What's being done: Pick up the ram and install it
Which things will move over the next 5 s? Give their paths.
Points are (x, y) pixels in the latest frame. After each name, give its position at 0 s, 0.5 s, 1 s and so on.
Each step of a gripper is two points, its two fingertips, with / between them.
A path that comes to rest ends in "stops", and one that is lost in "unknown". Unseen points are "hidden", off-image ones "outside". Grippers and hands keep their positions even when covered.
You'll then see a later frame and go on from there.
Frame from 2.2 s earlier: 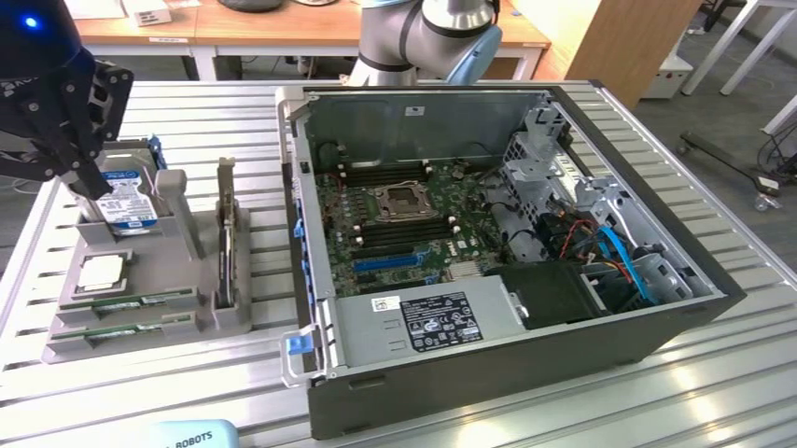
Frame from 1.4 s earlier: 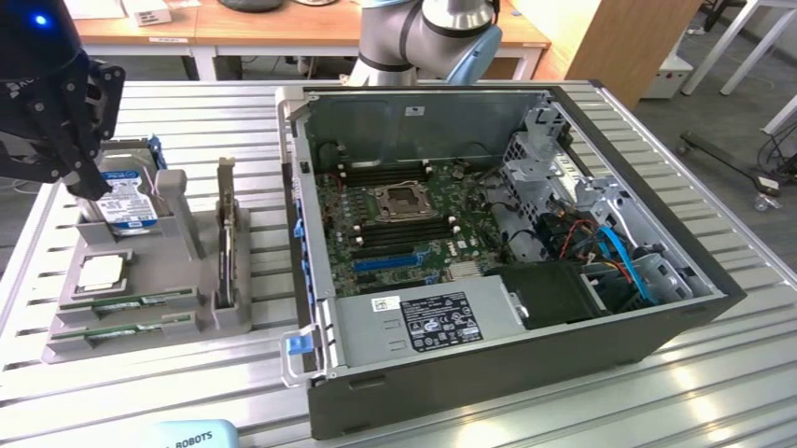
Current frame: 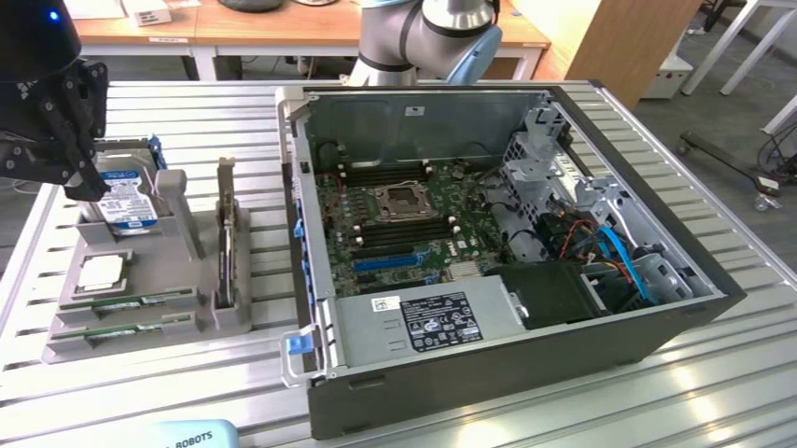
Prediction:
gripper: (90, 194)/(90, 194) (89, 195)/(89, 195) (89, 195)/(89, 195) (89, 195)/(89, 195) (89, 195)/(89, 195) (89, 195)/(89, 195) (92, 190)/(86, 201) (94, 187)/(84, 204) (96, 191)/(87, 208) (99, 196)/(90, 213) (103, 202)/(94, 219)

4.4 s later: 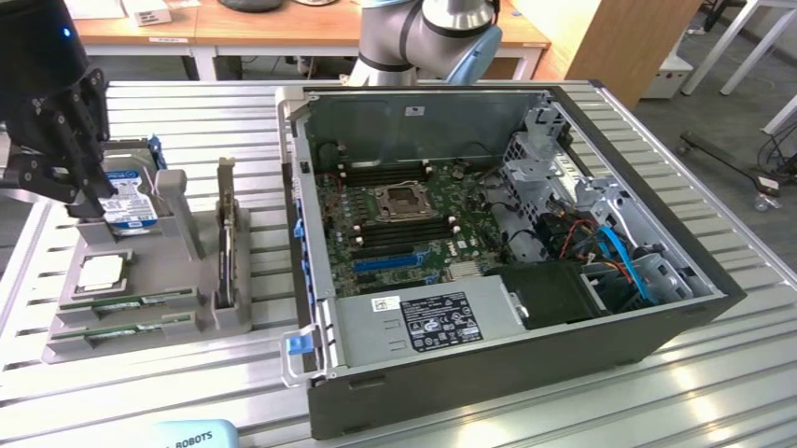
gripper: (99, 195)/(90, 212) (102, 201)/(93, 218) (105, 206)/(96, 223) (108, 212)/(99, 228) (110, 217)/(103, 234) (113, 223)/(106, 239) (116, 227)/(109, 244) (118, 232)/(111, 249) (121, 237)/(114, 253) (123, 241)/(117, 258) (124, 243)/(118, 260)

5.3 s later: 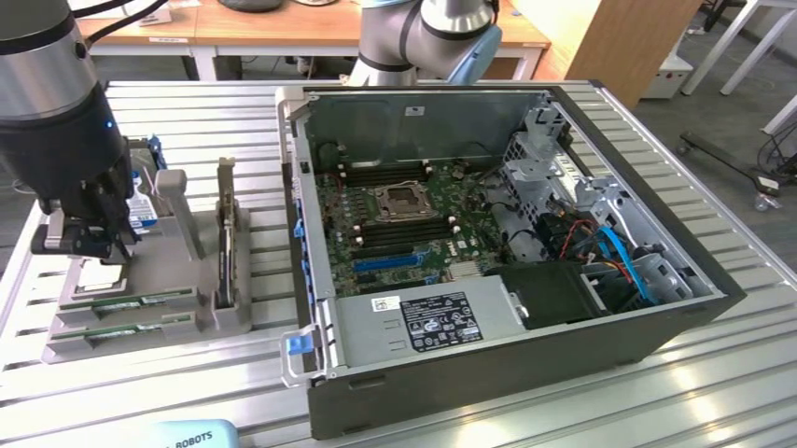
gripper: (124, 244)/(118, 260) (123, 249)/(117, 265) (121, 255)/(115, 273) (121, 257)/(114, 275) (122, 259)/(116, 277) (127, 267)/(120, 284) (132, 277)/(126, 294) (135, 281)/(129, 298) (136, 283)/(131, 300) stops

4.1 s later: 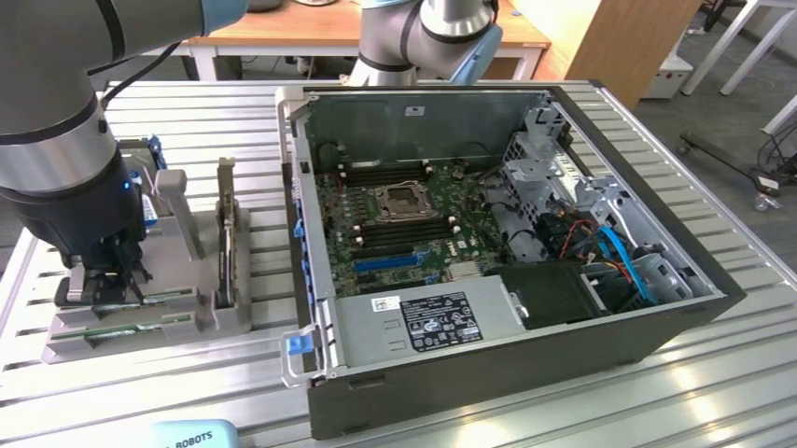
gripper: (136, 283)/(131, 300) (136, 285)/(130, 302) (134, 288)/(129, 305) (133, 290)/(128, 307) (134, 292)/(130, 310) (137, 297)/(132, 314) (139, 301)/(135, 318) (141, 305)/(137, 322) (143, 308)/(139, 325) stops

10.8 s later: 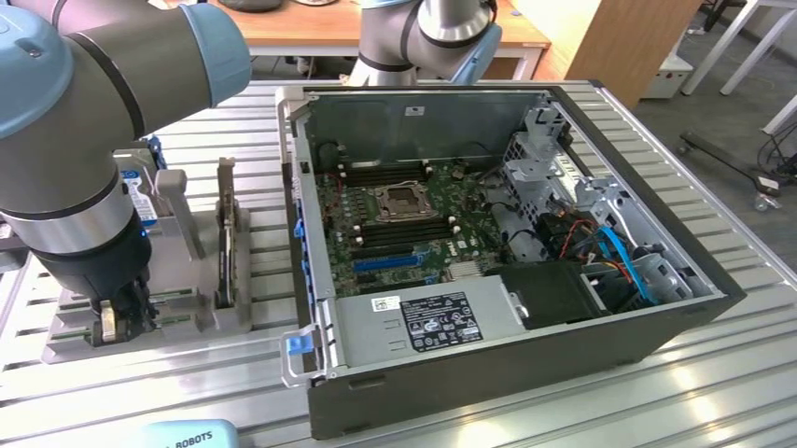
green RAM stick: (122, 331) (122, 331) (122, 331) (122, 330) (122, 330) (122, 330) (121, 329) (119, 327) (118, 326) (115, 322) (110, 316)
gripper: (144, 321)/(143, 330) (144, 321)/(143, 330) (144, 321)/(143, 330) (143, 324)/(143, 327) (143, 325)/(143, 326) (143, 325)/(143, 326) (143, 325)/(143, 326) (143, 324)/(143, 326) (141, 321)/(141, 323) (138, 317)/(138, 318) (134, 311)/(134, 312)

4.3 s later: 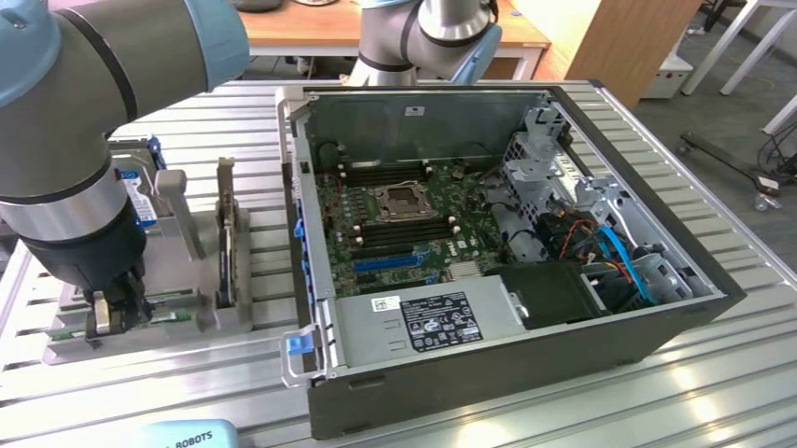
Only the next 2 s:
green RAM stick: (117, 325) (112, 319) (107, 313) (103, 307) (98, 301)
gripper: (139, 319)/(139, 320) (136, 314)/(136, 315) (132, 307)/(131, 308) (127, 300)/(127, 301) (123, 293)/(123, 294)

